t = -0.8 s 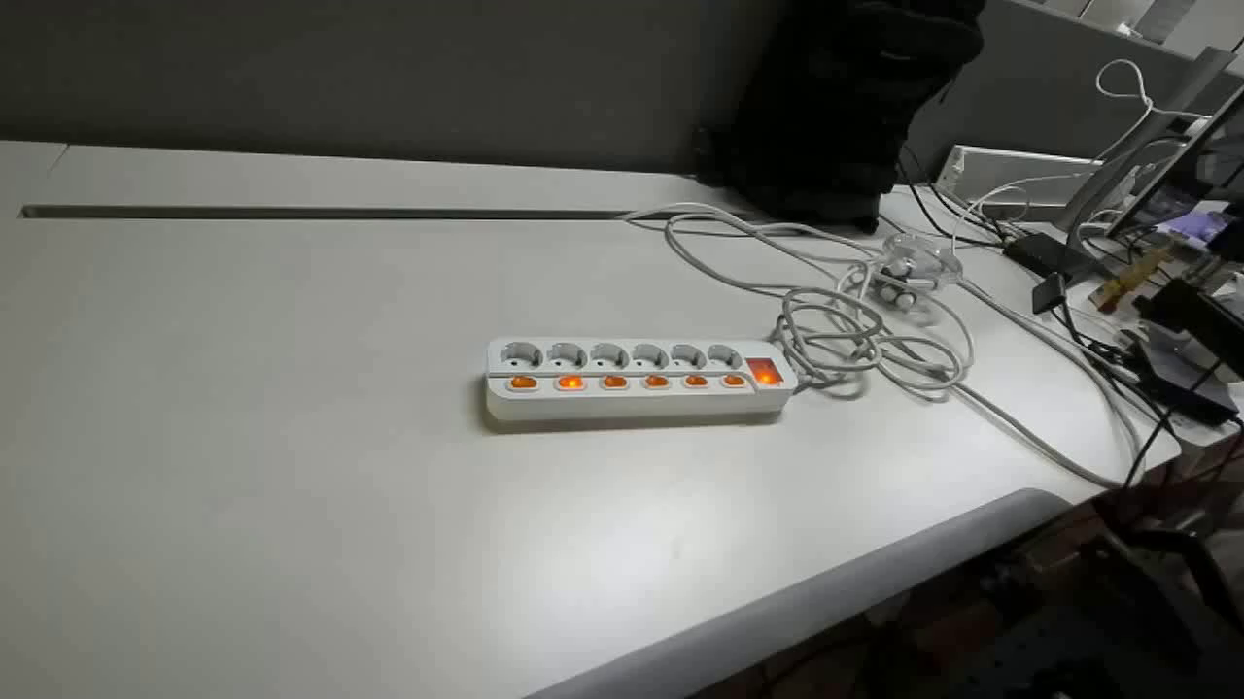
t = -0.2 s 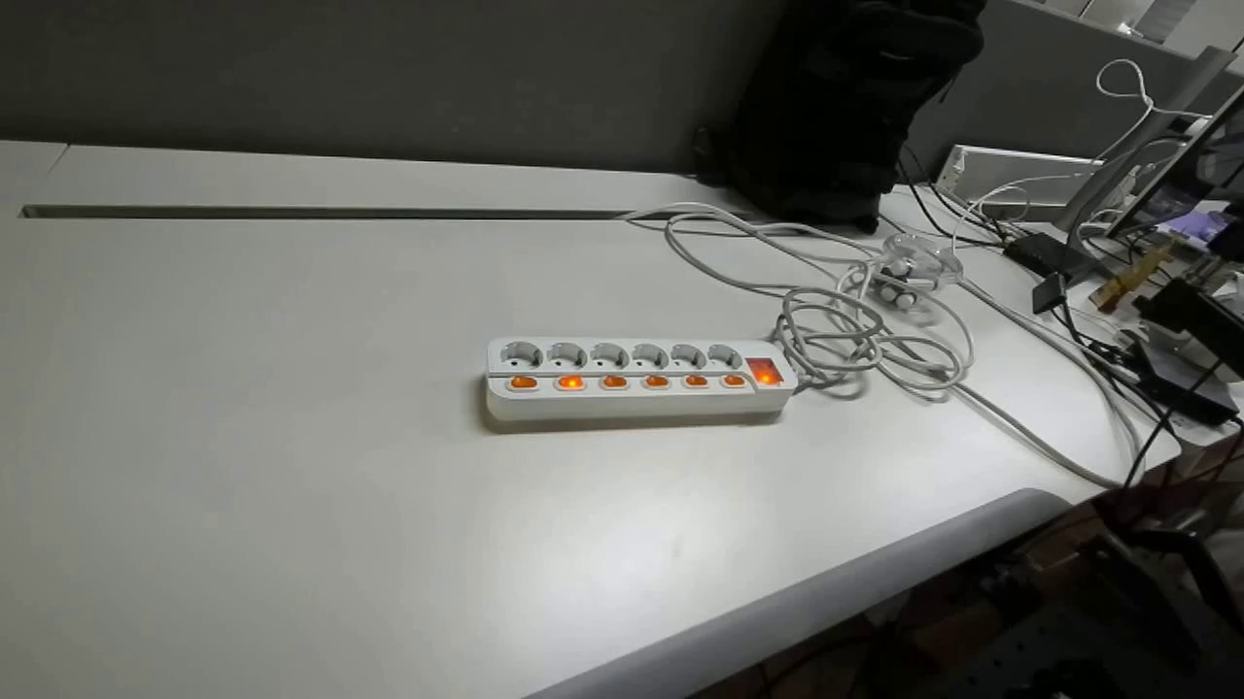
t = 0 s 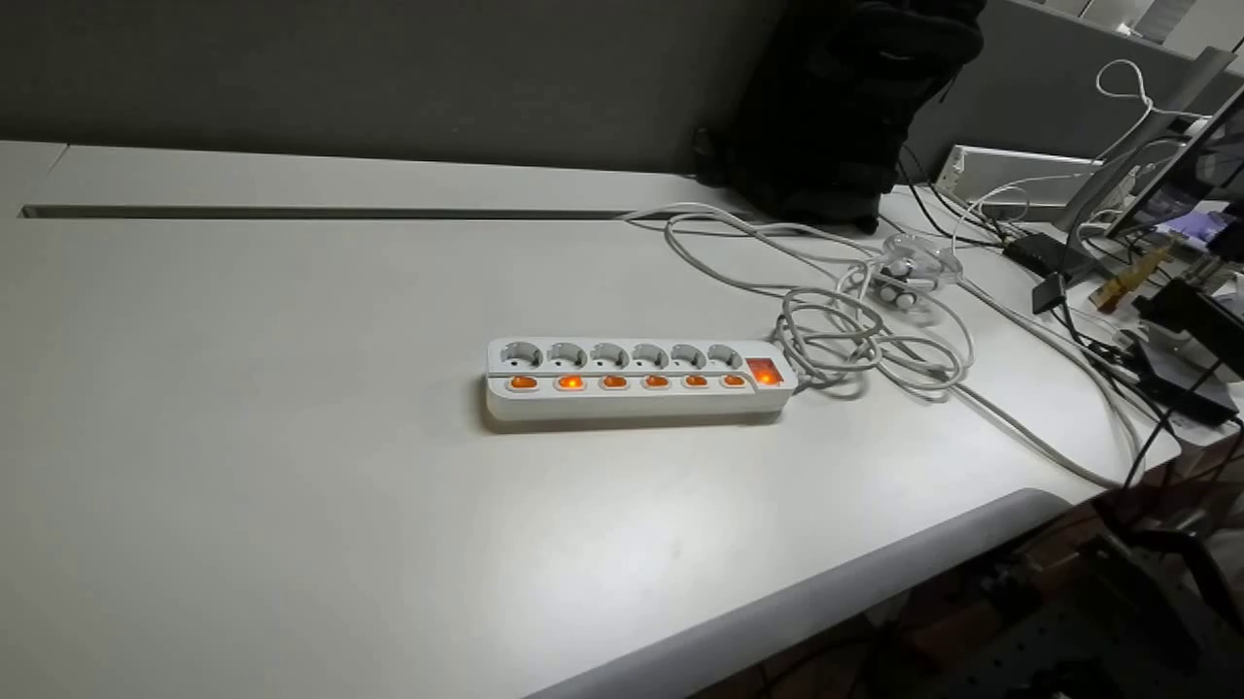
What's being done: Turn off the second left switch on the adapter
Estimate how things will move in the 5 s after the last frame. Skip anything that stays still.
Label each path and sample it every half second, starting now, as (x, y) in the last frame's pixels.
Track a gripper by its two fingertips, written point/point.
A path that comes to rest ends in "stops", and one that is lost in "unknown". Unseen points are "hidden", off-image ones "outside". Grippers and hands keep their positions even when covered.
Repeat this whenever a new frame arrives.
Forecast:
black robot gripper: outside (1009, 37)/(1015, 35) (871, 146)/(877, 145) (750, 261)/(754, 258) (711, 302)/(715, 298) (699, 316)/(703, 312) (685, 328)/(689, 324) (664, 338)/(668, 334) (633, 359)/(637, 355) (601, 372)/(605, 368) (591, 376)/(595, 372)

